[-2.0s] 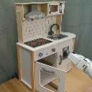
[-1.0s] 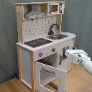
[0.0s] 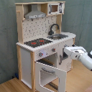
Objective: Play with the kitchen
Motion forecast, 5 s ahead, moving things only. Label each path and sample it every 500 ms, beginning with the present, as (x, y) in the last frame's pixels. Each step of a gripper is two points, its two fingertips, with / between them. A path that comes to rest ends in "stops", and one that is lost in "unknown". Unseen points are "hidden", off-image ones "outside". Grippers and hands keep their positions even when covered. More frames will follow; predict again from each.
gripper: (65, 45)/(72, 45) (63, 45)/(69, 44) (61, 45)/(67, 44) (59, 46)/(65, 45) (58, 46)/(64, 45) (58, 48)/(63, 46) (57, 50)/(62, 47) (55, 50)/(60, 47) (53, 50)/(58, 48) (51, 52)/(57, 49) (49, 51)/(55, 49)

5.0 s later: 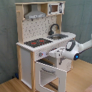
gripper: (49, 51)/(55, 49) (52, 50)/(52, 50) (53, 50)/(53, 50) (53, 50)/(53, 50) (53, 50)/(53, 50) (53, 50)/(53, 50) (53, 50)/(53, 50) (53, 50)/(53, 50) (52, 50)/(52, 50) (51, 48)/(53, 53) (51, 47)/(53, 53)

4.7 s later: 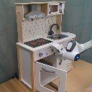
gripper: (51, 48)/(53, 53) (52, 48)/(54, 54) (53, 47)/(55, 53) (53, 44)/(55, 49) (54, 39)/(55, 45) (55, 35)/(56, 41) (56, 31)/(58, 37) (57, 28)/(59, 33) (57, 25)/(60, 30) (57, 23)/(60, 27) (57, 20)/(60, 24)

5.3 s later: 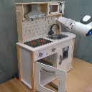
gripper: (56, 19)/(60, 22) (56, 16)/(60, 18) (56, 13)/(61, 15) (56, 11)/(61, 12) (55, 10)/(60, 10) (55, 9)/(60, 9) (55, 10)/(60, 9) (54, 12)/(59, 11) (51, 11)/(56, 11) (50, 11)/(55, 11) (52, 11)/(52, 11)

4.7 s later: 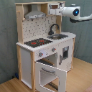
gripper: (50, 11)/(55, 11) (52, 11)/(52, 11) (49, 11)/(54, 10) (50, 11)/(54, 11) (51, 12)/(55, 11) (54, 11)/(58, 10) (52, 11)/(57, 10) (55, 11)/(55, 11) (52, 11)/(57, 11) (51, 11)/(56, 11) (50, 10)/(54, 10)

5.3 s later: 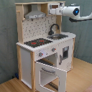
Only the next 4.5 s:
white toy microwave door: (55, 8) (57, 9) (58, 9) (59, 9) stops
gripper: (52, 10)/(52, 10) (54, 11)/(54, 11) (57, 11)/(57, 11) (59, 11)/(59, 11) (57, 11)/(61, 10) (61, 6)/(65, 5) (63, 2)/(68, 1) (63, 0)/outside outside outside

